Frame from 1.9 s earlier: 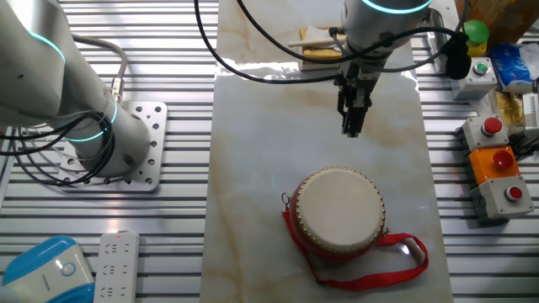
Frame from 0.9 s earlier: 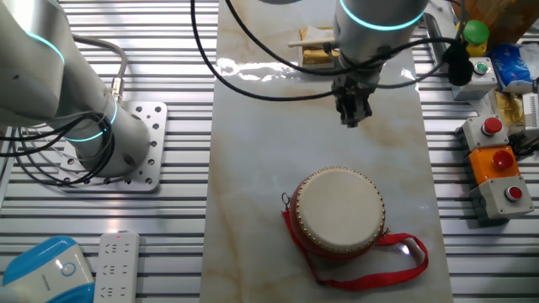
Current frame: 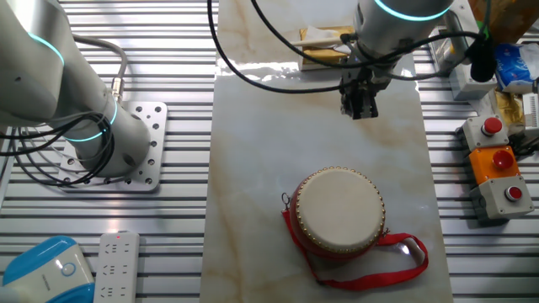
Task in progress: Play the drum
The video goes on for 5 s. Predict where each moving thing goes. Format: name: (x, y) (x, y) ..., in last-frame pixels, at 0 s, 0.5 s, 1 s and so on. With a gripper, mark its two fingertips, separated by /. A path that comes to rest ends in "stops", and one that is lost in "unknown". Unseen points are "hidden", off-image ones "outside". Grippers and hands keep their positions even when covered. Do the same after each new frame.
gripper: (346, 110)/(346, 110) (347, 108)/(347, 108) (347, 109)/(347, 109) (346, 109)/(346, 109) (348, 108)/(348, 108) (347, 109)/(347, 109) (348, 103)/(348, 103) (355, 88)/(355, 88) (356, 67)/(356, 67) (353, 39)/(353, 39) (350, 38)/(350, 38)

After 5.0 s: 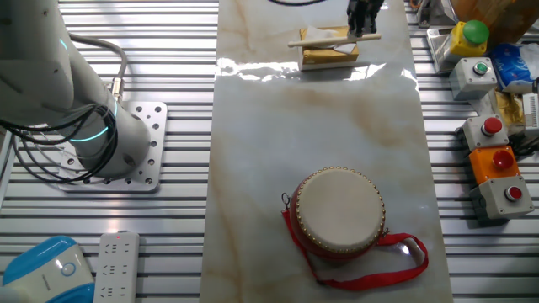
wooden drumstick: (334, 40) (334, 40) (334, 40) (334, 40) (334, 40) (335, 40) (336, 40) (338, 40) (340, 53) (342, 72) (344, 85)
gripper: (350, 38)/(350, 38) (354, 37)/(354, 39) (368, 25)/(368, 32) (366, 28)/(367, 35) (363, 33)/(365, 39) (363, 35)/(364, 41) (364, 32)/(366, 36) (365, 27)/(367, 31) (363, 39)/(367, 43) (361, 63)/(366, 66) (360, 70)/(364, 73)

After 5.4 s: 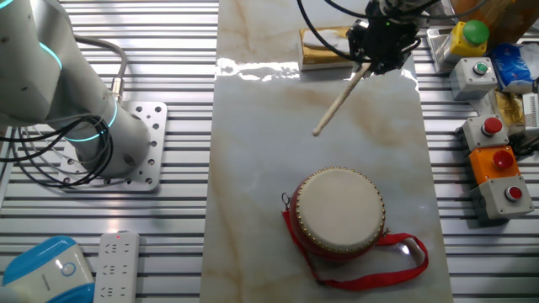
wooden drumstick: (344, 95) (348, 110) (348, 130) (347, 141) (345, 147) (344, 149) (345, 150) (348, 149) (351, 140) (355, 125) (359, 123)
gripper: (359, 71)/(364, 74) (358, 82)/(363, 84) (355, 99)/(360, 101) (351, 110)/(357, 112) (349, 113)/(355, 115) (351, 113)/(357, 115) (350, 113)/(356, 115) (352, 121)/(357, 122) (358, 101)/(364, 102) (361, 91)/(367, 93) (361, 92)/(367, 94)

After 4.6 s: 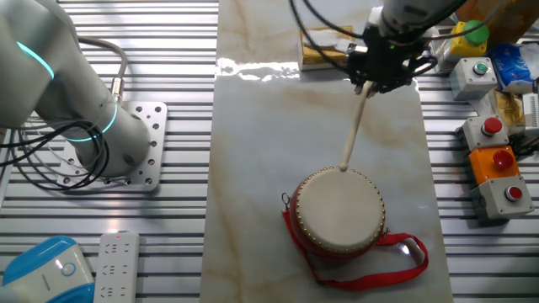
wooden drumstick: (356, 123) (360, 123) (357, 133) (361, 128) (361, 122) (362, 110) (353, 90) (331, 70) (315, 55) (310, 47) (314, 37)
gripper: (361, 91)/(367, 93) (361, 92)/(367, 94) (360, 93)/(366, 94) (364, 97)/(369, 98) (362, 86)/(368, 88) (365, 85)/(370, 87) (365, 76)/(369, 80) (352, 61)/(354, 65) (339, 50)/(341, 55) (340, 48)/(340, 53) (346, 42)/(346, 47)

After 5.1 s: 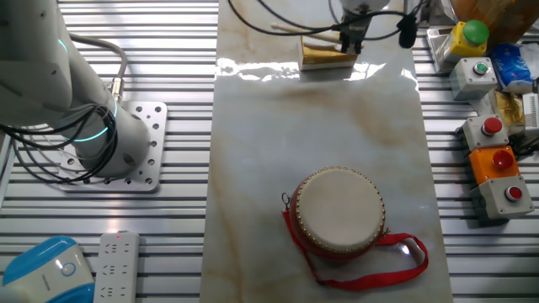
wooden drumstick: (316, 35) (321, 30) (325, 28) (328, 28) (328, 31) stops
gripper: (349, 41)/(349, 46) (355, 35)/(354, 40) (361, 31)/(360, 36) (362, 32)/(361, 37) (362, 26)/(360, 41) (361, 26)/(360, 42) (361, 31)/(362, 38) (366, 52)/(369, 59) (362, 80)/(367, 87) (362, 90)/(364, 93) (361, 91)/(361, 91)

